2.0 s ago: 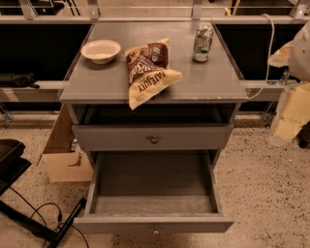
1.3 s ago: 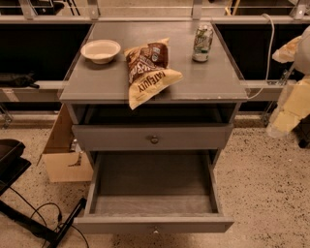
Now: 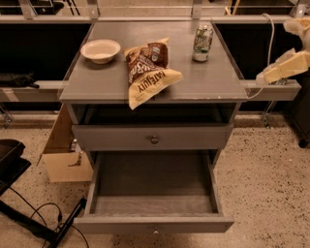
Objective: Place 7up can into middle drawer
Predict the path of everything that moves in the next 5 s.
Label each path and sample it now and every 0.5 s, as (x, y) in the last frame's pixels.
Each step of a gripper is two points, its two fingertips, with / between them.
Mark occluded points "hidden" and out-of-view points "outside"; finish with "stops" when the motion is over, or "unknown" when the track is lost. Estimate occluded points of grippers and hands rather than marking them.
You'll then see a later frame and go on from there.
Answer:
green and silver 7up can: (203, 43) (203, 43) (203, 43) (203, 43) (203, 43) (203, 43) (203, 43) (202, 41) (201, 41) (210, 31) (219, 21)
robot gripper with yellow fingers: (258, 80)/(285, 25) (255, 77)/(283, 27) (248, 69)/(277, 24) (221, 47)/(250, 17) (207, 36)/(239, 16) (199, 32)/(231, 17) (192, 32)/(219, 21) (190, 35)/(207, 26) (191, 35)/(201, 28) (199, 25)/(209, 18) (208, 15)/(218, 8)

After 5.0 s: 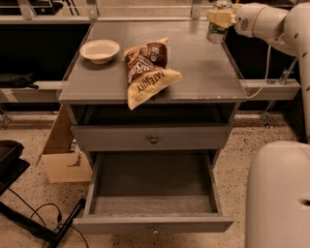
green and silver 7up can: (219, 21) (249, 20) (254, 44) (248, 80) (240, 99) (231, 112) (221, 129) (193, 158) (183, 167) (171, 170) (151, 178)
robot gripper with yellow fingers: (208, 15)/(218, 8) (237, 10)/(247, 3) (243, 36)/(254, 26) (236, 77)/(251, 63) (230, 98)/(245, 82) (222, 111)/(236, 96) (213, 129)/(226, 115) (184, 161)/(195, 144) (175, 170)/(185, 154) (163, 174)/(171, 157) (143, 184)/(147, 166)

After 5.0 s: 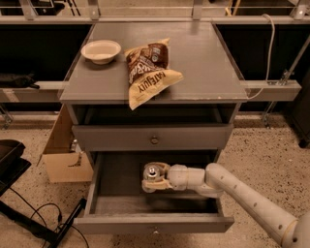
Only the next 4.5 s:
green and silver 7up can: (151, 178) (140, 187) (138, 191) (139, 193) (138, 193) stops
robot gripper with yellow fingers: (143, 184)/(147, 166) (132, 194)/(136, 176) (129, 199)/(132, 178) (128, 202)/(132, 177) (134, 205)/(137, 173) (143, 208)/(144, 167) (151, 211)/(151, 161) (173, 216)/(161, 165) (183, 217)/(166, 167) (194, 220)/(179, 165)

